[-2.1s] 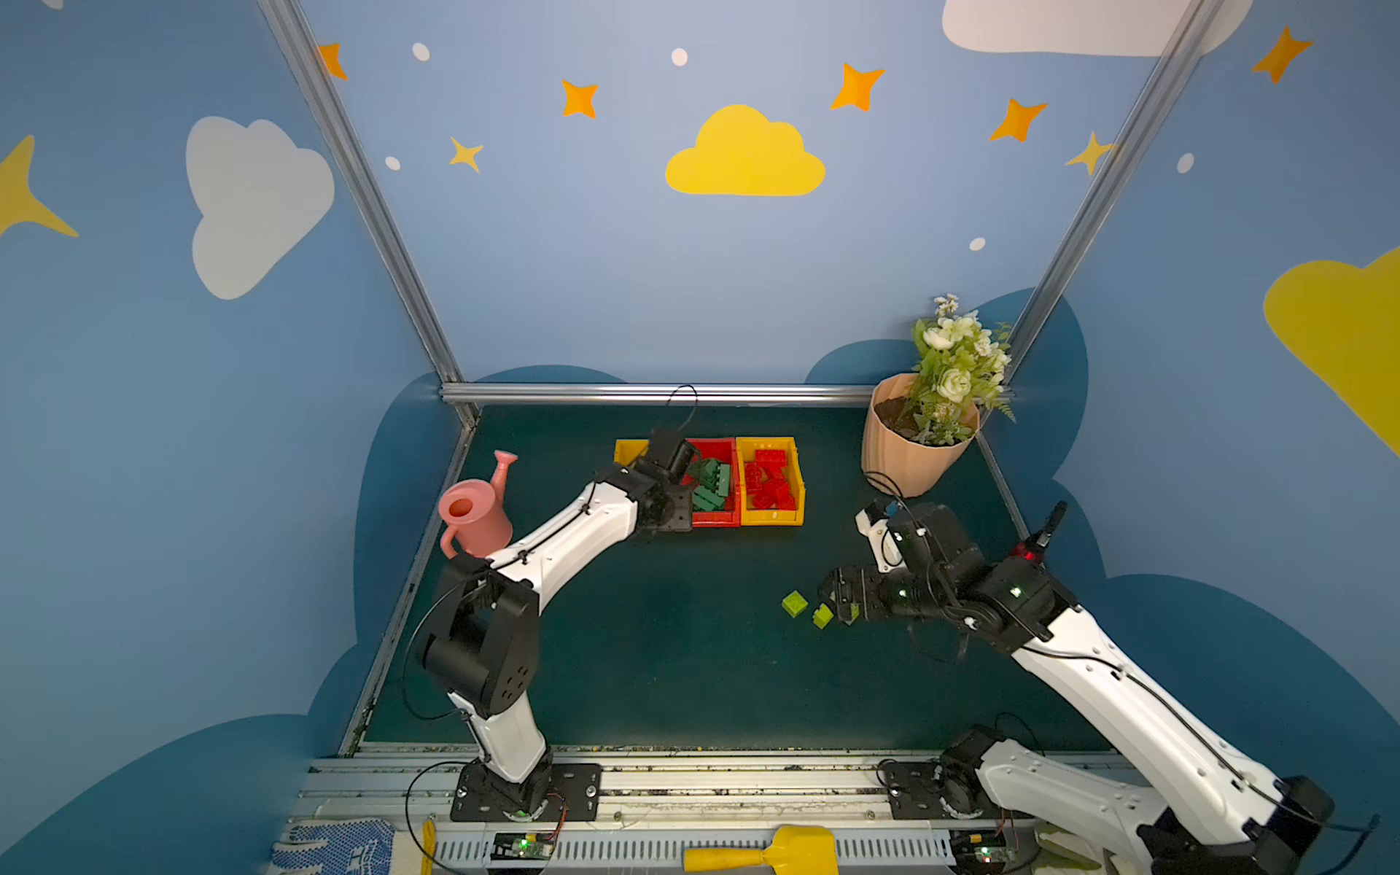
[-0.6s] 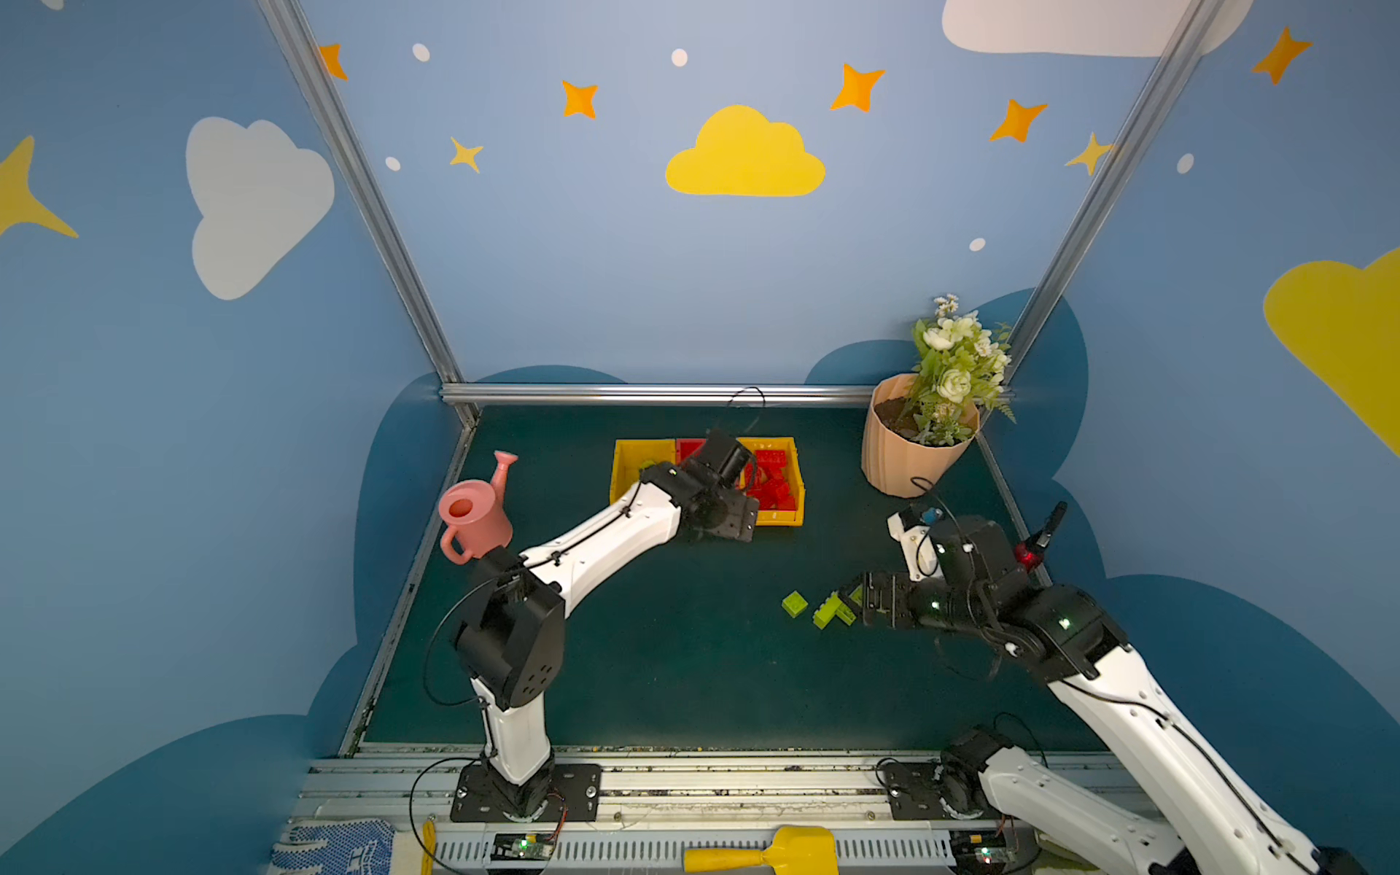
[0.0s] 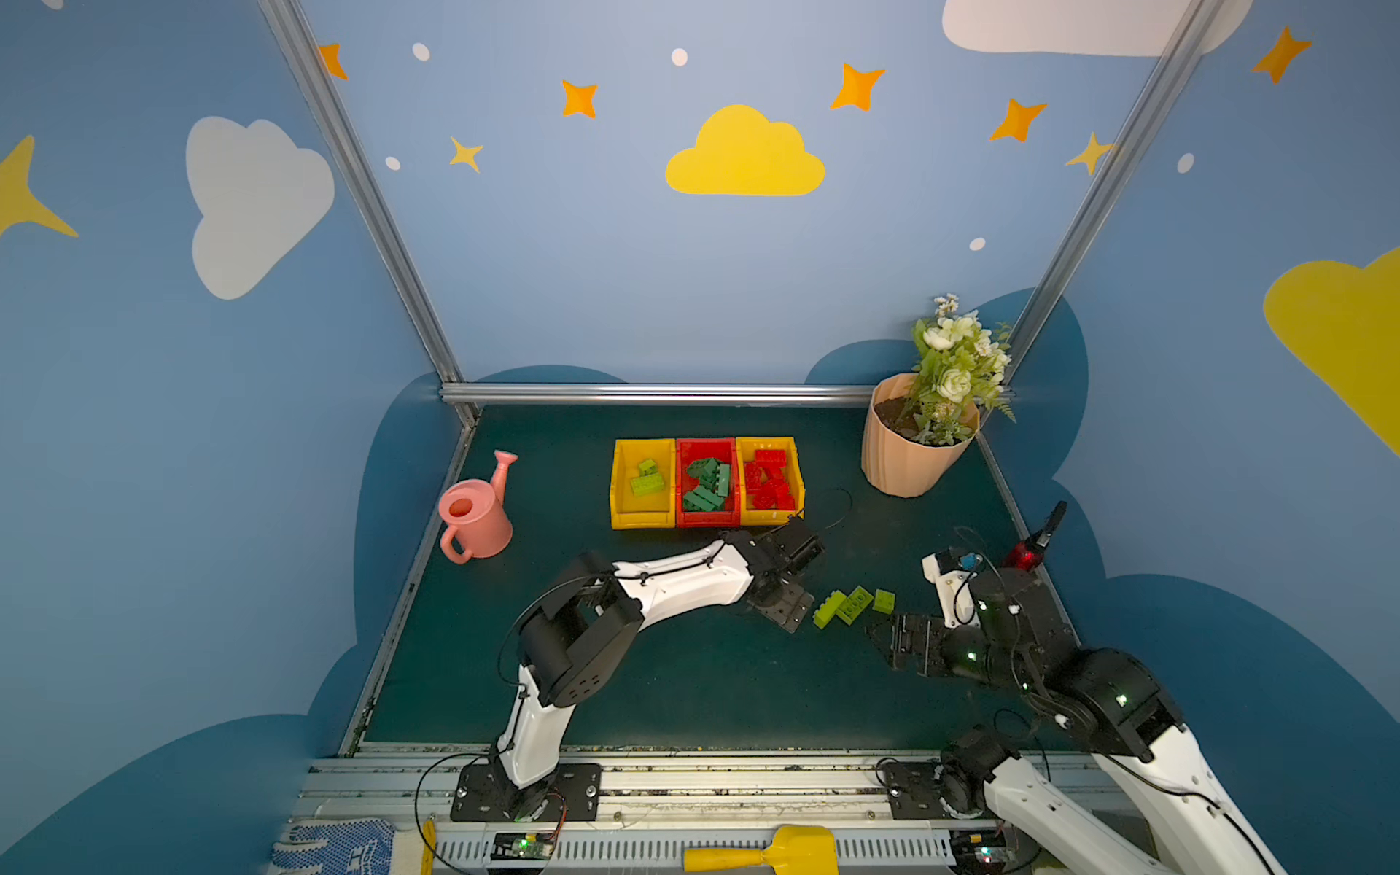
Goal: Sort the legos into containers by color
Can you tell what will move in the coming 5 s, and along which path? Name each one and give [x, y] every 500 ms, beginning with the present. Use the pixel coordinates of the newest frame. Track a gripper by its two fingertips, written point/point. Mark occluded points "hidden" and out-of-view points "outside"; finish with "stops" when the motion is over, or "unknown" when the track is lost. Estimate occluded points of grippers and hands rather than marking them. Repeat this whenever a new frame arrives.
lime square lego brick: hidden hidden hidden hidden hidden [752, 588] hidden hidden hidden hidden [657, 485]
left gripper: [812, 604]/[794, 630] [825, 597]/[807, 621] [816, 593]/[801, 615] [792, 588]/[779, 610] [764, 553]/[756, 573] [750, 537]/[744, 555] [783, 584]/[770, 605] [780, 583]/[769, 602] [761, 562]/[749, 578] [681, 482]/[668, 492] [672, 465]/[655, 476]
right gripper: [873, 630]/[884, 661] [877, 634]/[888, 667] [877, 632]/[886, 663] [866, 626]/[875, 654] [850, 609]/[858, 637] [840, 595]/[847, 624] [851, 597]/[856, 628] [853, 597]/[857, 627] [847, 593]/[852, 621] [827, 571]/[837, 598] [824, 560]/[835, 587]

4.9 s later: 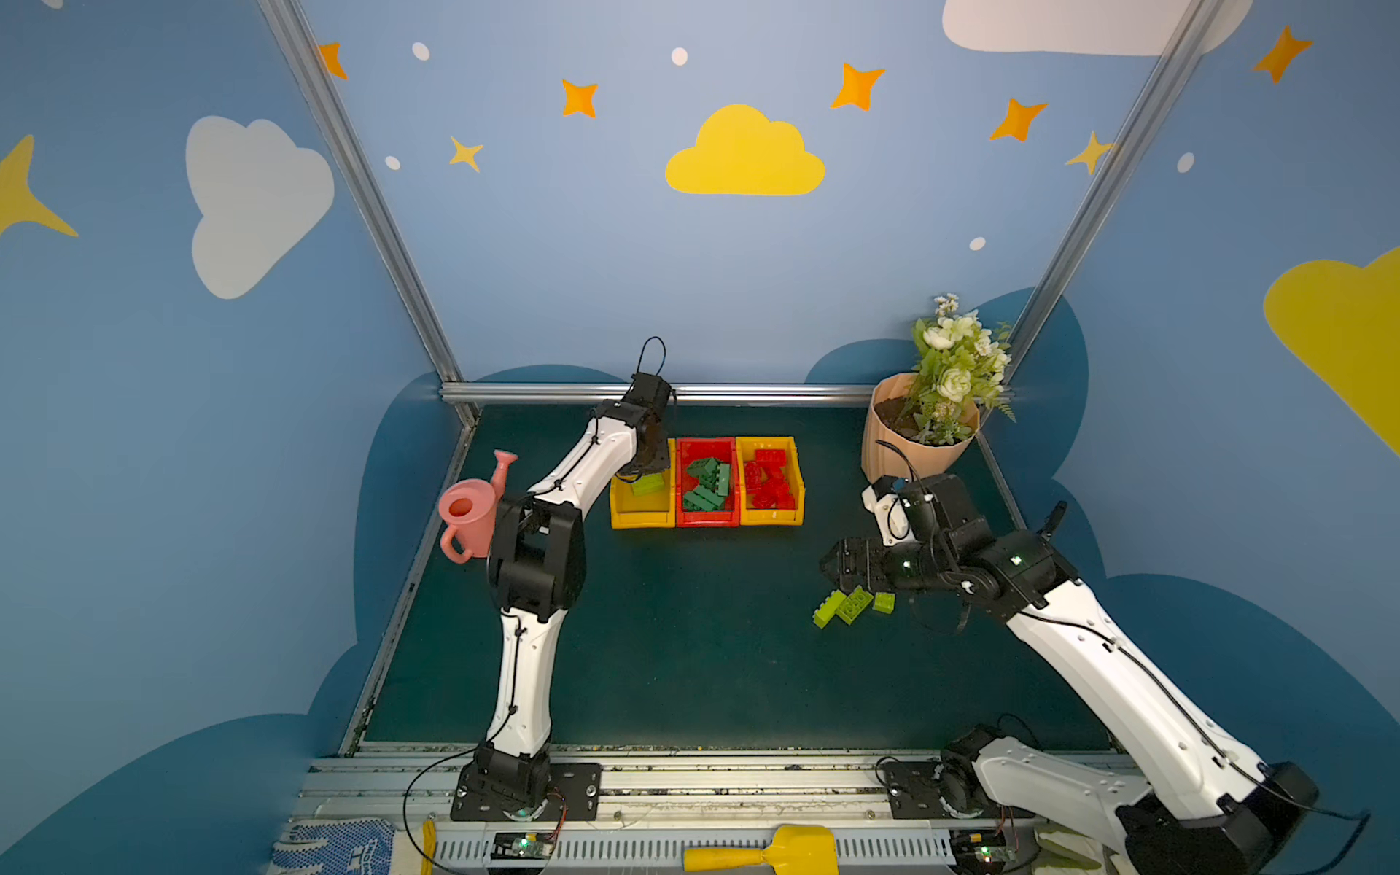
lime long lego brick: [829, 608] [829, 608] [829, 608] hidden hidden hidden [698, 542] [687, 548] stops
left gripper: [665, 466]/[645, 475] [698, 462]/[696, 481] [807, 569]/[792, 595] [860, 610]/[838, 639] [847, 619]/[827, 641] [836, 604]/[820, 623] [747, 540]/[733, 555] [695, 501]/[689, 518] [687, 504]/[679, 519] [691, 523]/[674, 532] [695, 543]/[668, 544]
right gripper: [822, 560]/[833, 586] [831, 560]/[840, 588] [871, 597]/[877, 630] [882, 615]/[892, 647] [882, 615]/[890, 647] [877, 612]/[886, 645] [857, 598]/[864, 628] [842, 585]/[850, 612] [837, 579]/[846, 605] stops

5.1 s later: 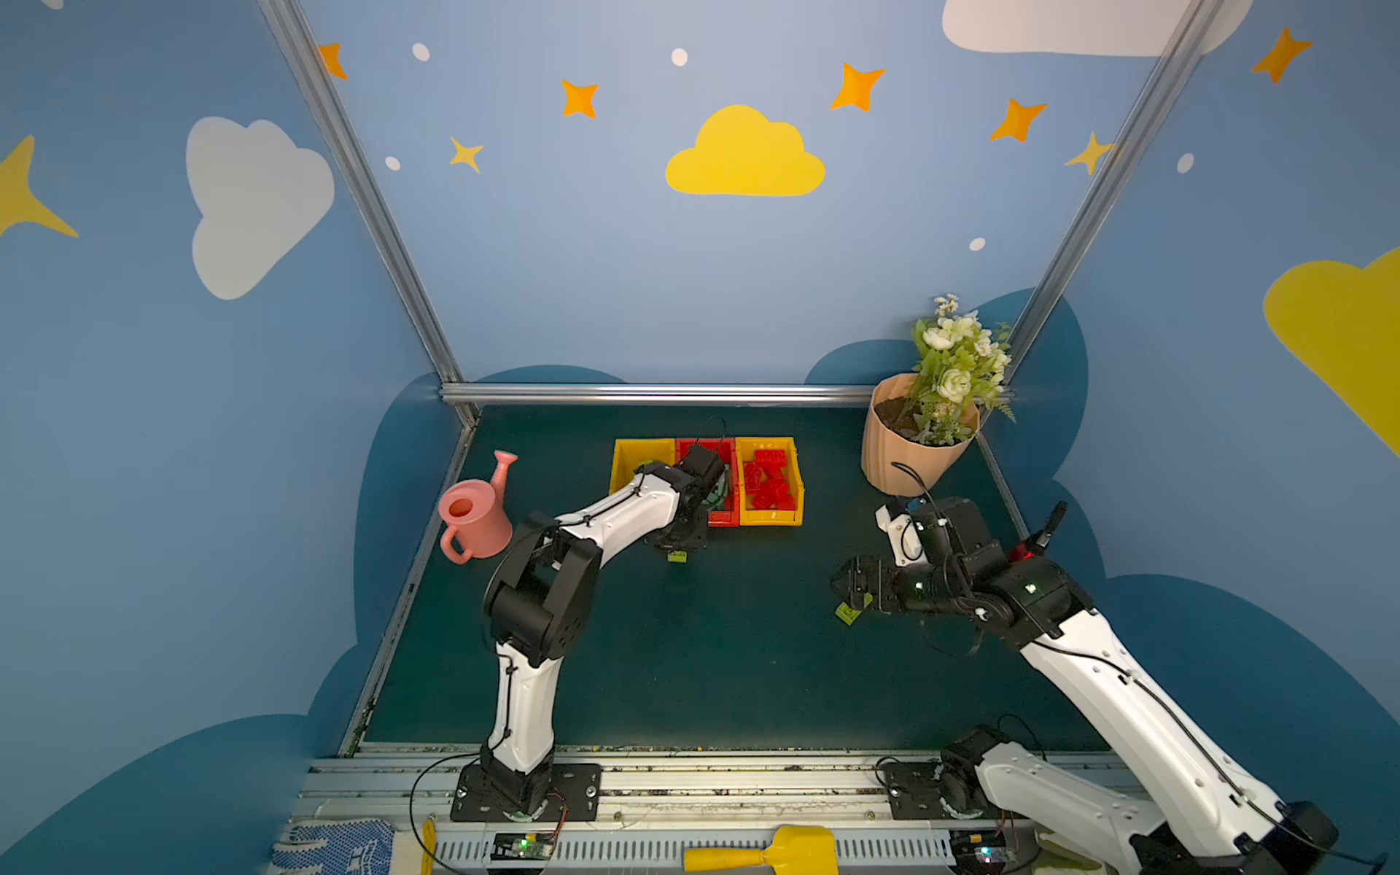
lime long lego brick: [678, 547] [666, 531] [655, 515] [643, 499] [643, 499] [643, 499] [643, 499] [643, 499] [643, 499] [643, 499] hidden
left gripper: [696, 547]/[667, 547] [702, 522]/[681, 528] [709, 497]/[695, 509] [715, 472]/[709, 490] [822, 553]/[807, 580] [872, 596]/[852, 620] [876, 602]/[857, 626] [872, 603]/[855, 625] [864, 594]/[849, 613] [828, 556]/[816, 574] [737, 496]/[729, 512]
right gripper: [833, 575]/[844, 604] [836, 574]/[846, 602] [838, 572]/[847, 601] [840, 571]/[849, 599] [879, 610]/[888, 641] [888, 628]/[899, 659] [888, 630]/[899, 661] [888, 630]/[899, 660] [887, 624]/[897, 655] [880, 605]/[889, 637] [851, 571]/[861, 599]

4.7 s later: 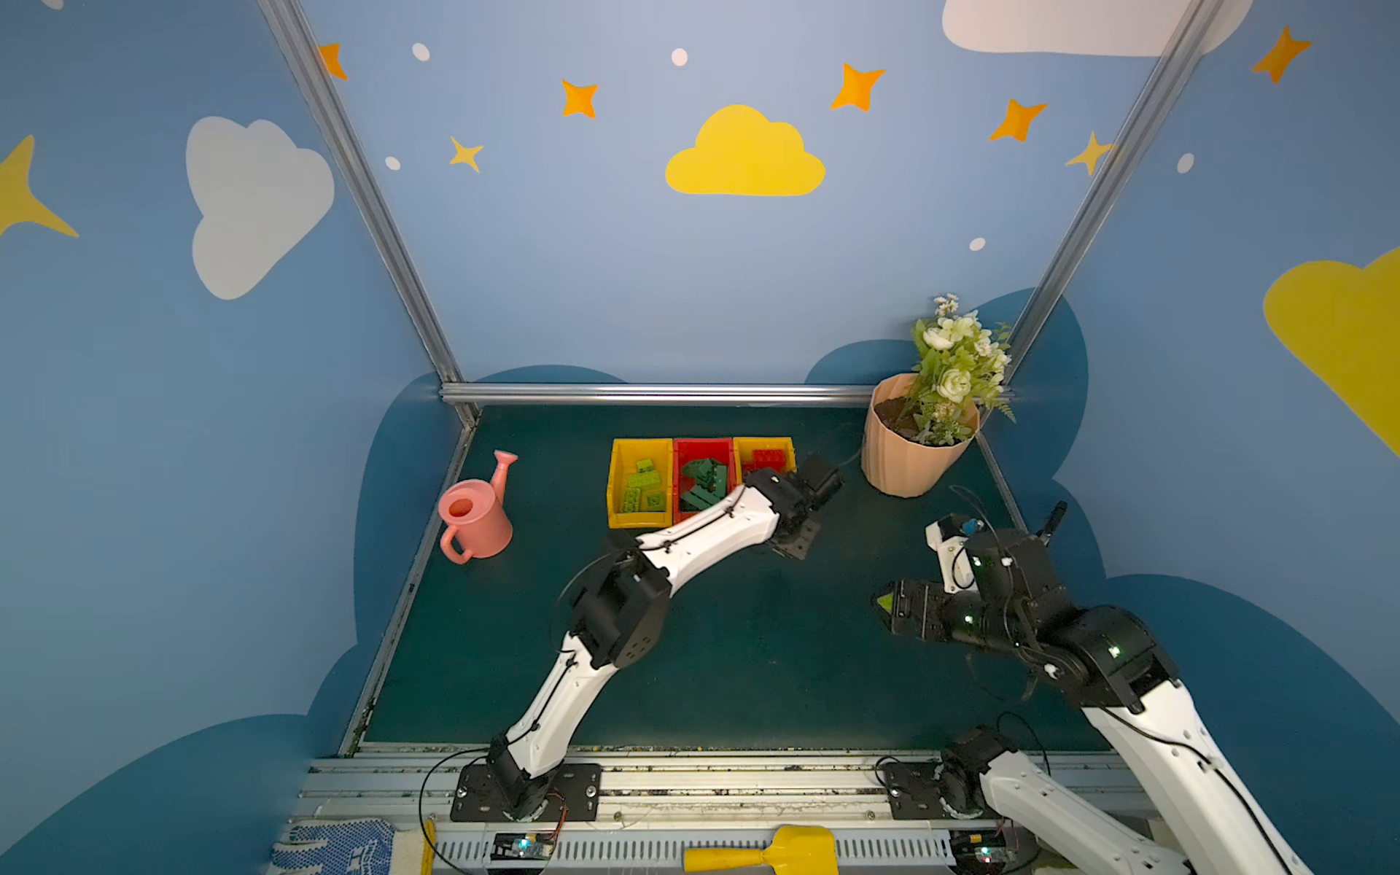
left gripper: [814, 540]/[803, 558] [700, 479]/[693, 493] [659, 470]/[644, 481] [666, 469]/[645, 482] [691, 476]/[685, 498] [731, 544]/[728, 570] [729, 551]/[727, 579] [727, 553]/[725, 581] [708, 560]/[707, 585] [665, 572]/[667, 596] [632, 577]/[638, 602]
right gripper: [877, 597]/[886, 630] [840, 558]/[850, 584] [828, 540]/[837, 564] [829, 539]/[837, 564] [853, 546]/[852, 573] [870, 563]/[871, 587] [872, 580]/[887, 599] [874, 593]/[897, 606] [833, 570]/[847, 584] [734, 517]/[738, 538] [671, 497]/[678, 517]

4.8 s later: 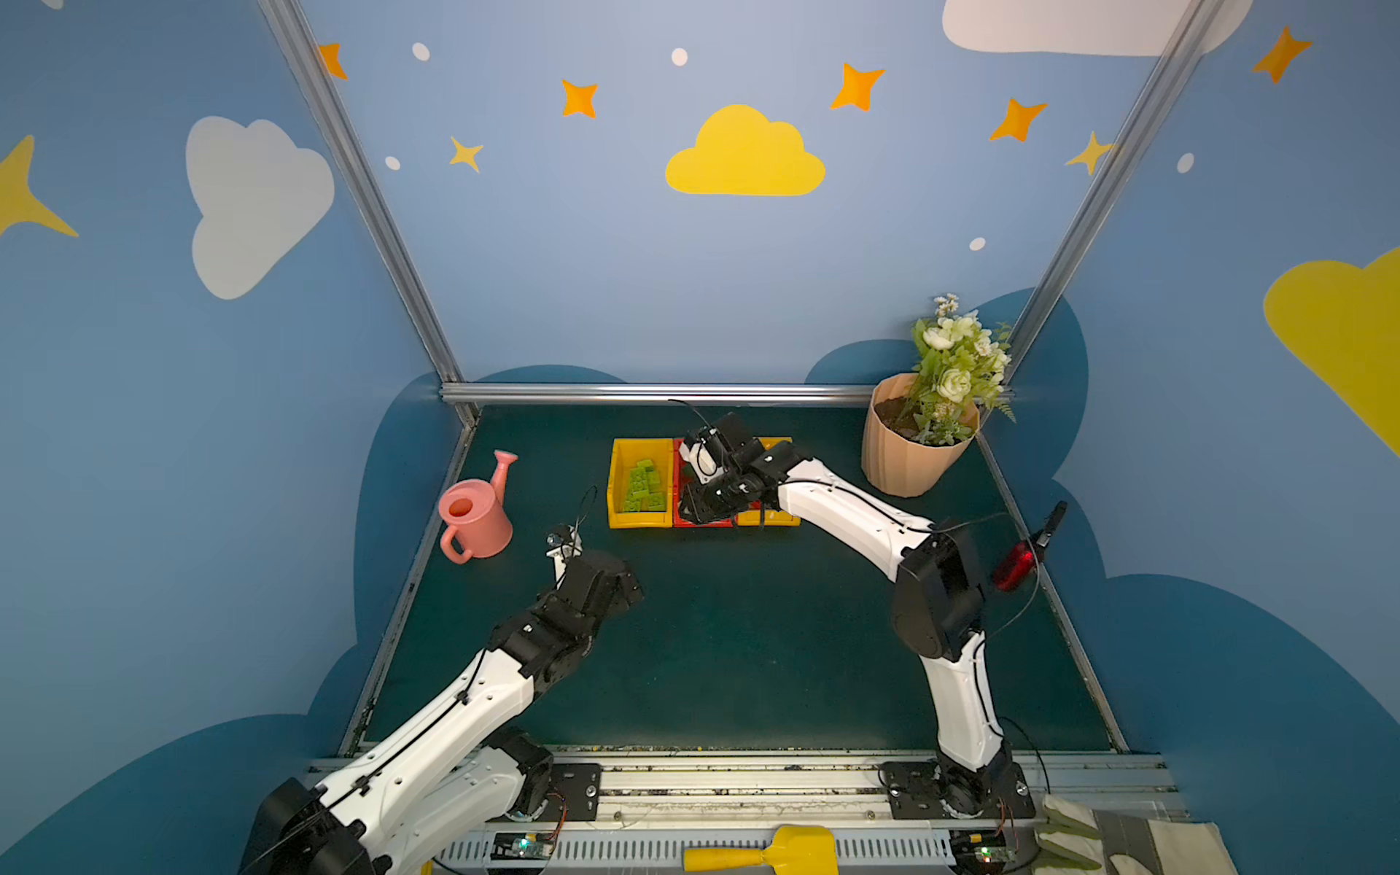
left gripper: [634, 577]/[641, 602] [628, 577]/[633, 602] [623, 577]/[626, 602] [616, 572]/[619, 597] [607, 552]/[613, 577] [582, 521]/[583, 543] [560, 523]/[564, 545] [570, 530]/[575, 554] [582, 525]/[584, 549] [582, 542]/[586, 566] [582, 540]/[586, 564]
right gripper: [680, 499]/[687, 518] [657, 494]/[665, 514] [633, 489]/[643, 510] [643, 483]/[655, 507] [759, 499]/[767, 525] [849, 544]/[850, 571] [892, 549]/[890, 573] stops

